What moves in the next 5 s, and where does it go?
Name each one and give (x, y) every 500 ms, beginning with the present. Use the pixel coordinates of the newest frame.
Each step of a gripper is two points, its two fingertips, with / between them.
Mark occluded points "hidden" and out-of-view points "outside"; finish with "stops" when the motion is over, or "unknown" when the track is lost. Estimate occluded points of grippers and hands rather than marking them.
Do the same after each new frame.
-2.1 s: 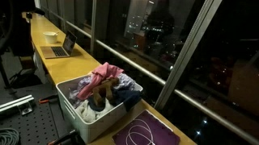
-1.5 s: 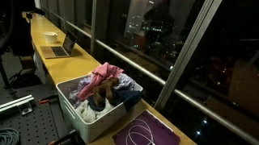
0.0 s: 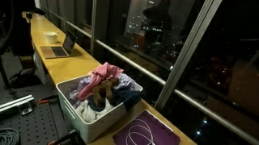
pink cloth: (100, 78) (100, 78) (100, 78) (100, 78) (100, 78) (99, 78) (98, 80) (96, 83) (89, 93) (90, 80) (92, 64)
brown plush toy: (104, 90) (104, 90) (104, 90) (104, 90) (104, 90) (104, 90) (104, 91) (104, 93) (100, 99) (102, 84) (106, 67)
lilac patterned garment: (101, 88) (101, 88) (101, 88) (101, 88) (101, 88) (101, 88) (101, 88) (101, 89) (101, 90) (103, 85) (105, 79)
dark navy garment: (119, 99) (119, 99) (119, 99) (119, 99) (119, 99) (119, 99) (119, 99) (119, 99) (118, 101) (117, 96) (116, 89)
gripper: (29, 68)/(25, 52) (29, 68)/(25, 52) (29, 68)/(25, 52) (59, 54)/(49, 44) (91, 46)/(79, 41) (106, 58)/(94, 54) (115, 70)/(105, 65) (114, 83)/(104, 77) (108, 99)/(100, 92) (105, 96)/(101, 92) (113, 78)/(109, 75)

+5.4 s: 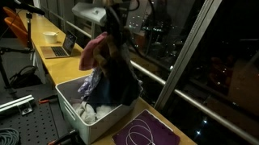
pink cloth: (93, 51) (82, 16) hidden hidden (60, 11) (61, 31) (64, 45) (74, 48) (76, 55) (81, 65) (79, 65)
brown plush toy: (109, 53) (98, 16) hidden hidden (74, 9) (76, 31) (79, 46) (87, 50) (89, 57) (94, 64) (108, 70)
lilac patterned garment: (106, 75) (99, 43) (82, 21) (69, 17) (73, 34) (76, 60) (74, 68) (79, 69) (78, 73) stops
dark navy garment: (115, 84) (102, 52) (87, 28) (77, 20) (81, 34) (83, 60) (82, 67) (90, 67) (91, 70) (93, 73) (95, 73)
gripper: (118, 48)/(113, 46) (105, 3)/(99, 3) outside outside outside (81, 31)/(77, 30) (83, 43)/(79, 42) (90, 46)/(86, 45) (90, 53)/(87, 52) (94, 51)/(85, 48) (103, 55)/(90, 49)

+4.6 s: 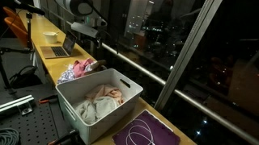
white towel: (97, 109) (97, 109) (97, 109) (97, 109) (96, 110) (96, 110) (96, 111) (98, 112) (99, 114) (100, 104) (107, 77)
peach cloth: (105, 95) (105, 95) (105, 95) (105, 95) (105, 95) (106, 95) (107, 96) (108, 97) (108, 100) (108, 100) (106, 101)
gripper: (96, 50)/(85, 46) (105, 59)/(92, 53) (112, 86)/(95, 78) (105, 87)/(89, 82) (101, 105)/(84, 103) (101, 112)/(85, 112) (101, 115)/(90, 116) (99, 116)/(97, 116) (100, 120)/(99, 120) (108, 97)/(107, 97) (112, 49)/(111, 49)

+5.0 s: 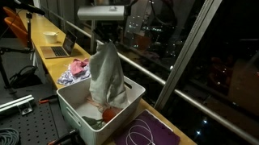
white towel: (107, 77) (101, 43) (85, 30) (84, 31) (85, 48) (87, 66) stops
gripper: (112, 49)/(111, 49) (102, 9)/(101, 9) outside (86, 2)/(86, 2) (92, 13)/(87, 13) (106, 25)/(92, 25) (116, 53)/(100, 53) (115, 80)/(100, 80) (122, 93)/(107, 93) (124, 101)/(110, 100) (122, 110)/(108, 108)

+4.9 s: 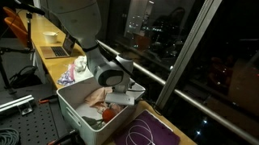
peach cloth: (105, 100) (104, 102) (104, 103) (101, 103) (101, 103) (100, 103) (101, 105) (104, 106) (111, 94) (111, 75) (105, 38)
orange plush vegetable with green leaves: (102, 118) (102, 118) (102, 118) (99, 120) (98, 120) (96, 120) (96, 120) (97, 119) (102, 120) stops
gripper: (123, 109)/(109, 107) (113, 102)/(100, 100) (111, 105)/(96, 102) (106, 115)/(91, 111) (104, 116)/(91, 113) (100, 116)/(95, 115) (98, 115)/(98, 115) (108, 108)/(108, 108) (116, 88)/(116, 88) (114, 64)/(114, 64) (106, 21)/(106, 21)

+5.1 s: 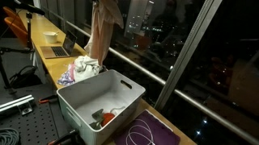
peach cloth: (103, 27) (96, 36) (89, 46) (84, 55) (83, 62) (81, 68) (81, 72) (81, 72) (81, 72) (81, 72) hidden
gripper: (104, 9)/(104, 9) (100, 6)/(100, 6) (91, 32)/(91, 32) (87, 38)/(87, 38) (93, 38)/(85, 38) (112, 47)/(95, 46) (117, 68)/(101, 65) (116, 77)/(100, 77) (114, 90)/(98, 91) (107, 98)/(92, 101) (112, 108)/(96, 112)

